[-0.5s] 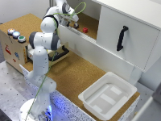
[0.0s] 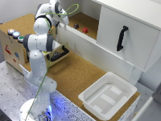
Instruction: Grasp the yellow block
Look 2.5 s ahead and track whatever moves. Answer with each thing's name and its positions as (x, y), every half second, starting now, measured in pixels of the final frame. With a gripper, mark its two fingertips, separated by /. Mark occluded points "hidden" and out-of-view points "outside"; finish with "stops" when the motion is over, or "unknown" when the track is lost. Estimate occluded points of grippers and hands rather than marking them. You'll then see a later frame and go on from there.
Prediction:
gripper: (65, 27)/(60, 24) (55, 34)/(49, 31) (47, 40)/(40, 37) (48, 45)/(39, 44) (50, 48)/(42, 46) (50, 49)/(44, 47)

